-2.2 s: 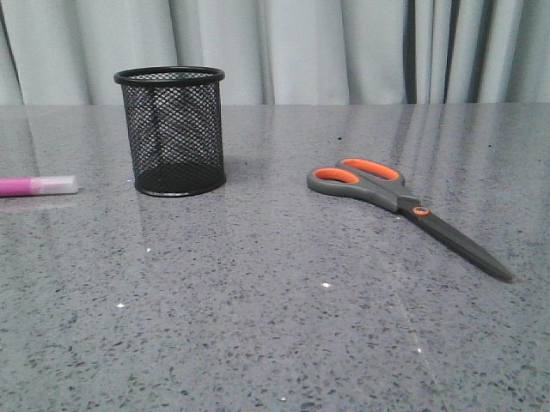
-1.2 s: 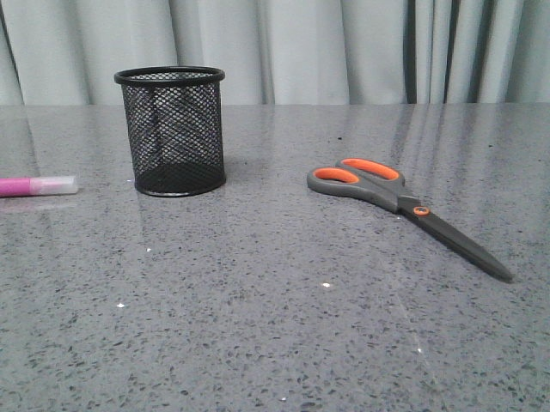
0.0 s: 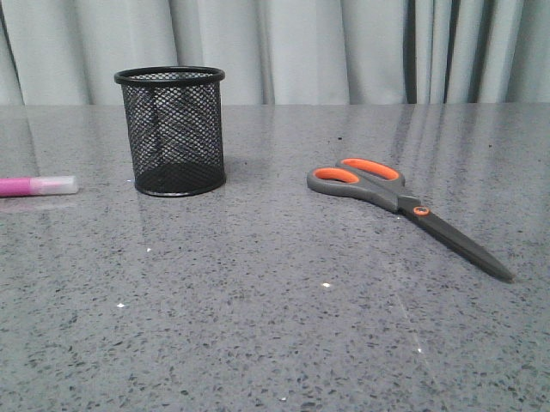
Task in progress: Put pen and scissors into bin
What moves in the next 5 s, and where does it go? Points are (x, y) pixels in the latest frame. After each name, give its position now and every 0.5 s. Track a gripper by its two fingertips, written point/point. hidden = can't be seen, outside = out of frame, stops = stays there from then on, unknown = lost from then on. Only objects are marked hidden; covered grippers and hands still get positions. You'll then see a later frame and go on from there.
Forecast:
left gripper: outside outside outside outside outside outside outside outside outside (12, 187)/(34, 163) (27, 202)/(49, 176)

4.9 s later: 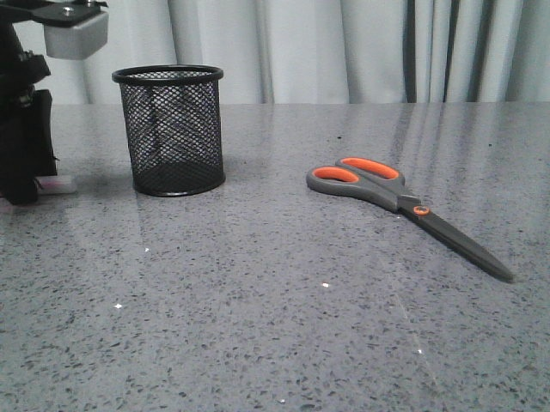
pink pen with clear cap: (36, 186) (34, 188) (29, 82) hidden (137, 26) (146, 43) (160, 73) (175, 102) (180, 114) stops
left gripper: (24, 202)/(47, 176) (47, 200)/(61, 181) outside outside outside outside outside outside outside outside outside

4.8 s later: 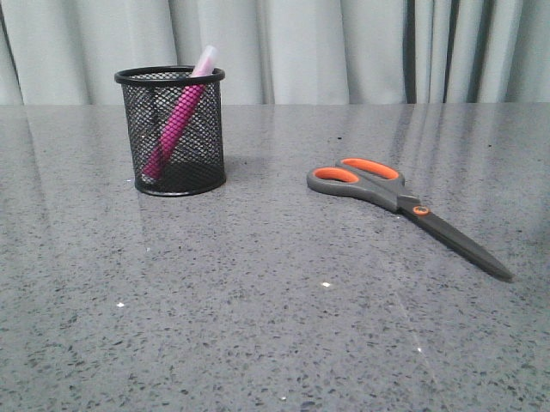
pink pen with clear cap: (179, 114) (179, 114) (179, 114) (179, 114) (179, 114) (179, 114) (179, 114) (177, 113) (165, 112) (163, 113) (154, 115)
grey and orange scissors: (398, 203) (398, 203) (398, 203) (398, 203) (400, 201) (328, 112) (236, 2) (188, 34) (186, 50) (183, 65) (167, 72)
right gripper: outside (393, 73)/(453, 68) (372, 177)/(429, 171) (364, 205)/(418, 200) (379, 208)/(414, 201) outside outside outside (177, 26)/(185, 19) (172, 50)/(180, 42) (159, 54)/(168, 46)

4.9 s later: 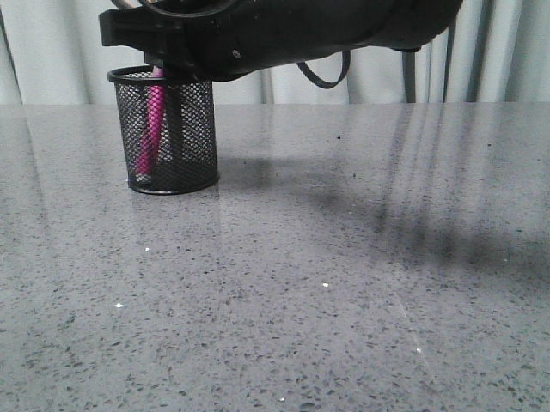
grey and orange scissors: (170, 72) (153, 71) (135, 70) stops
right gripper: (160, 58)/(168, 50) (155, 38)/(167, 29) (150, 18)/(165, 7) outside outside outside outside outside outside outside outside

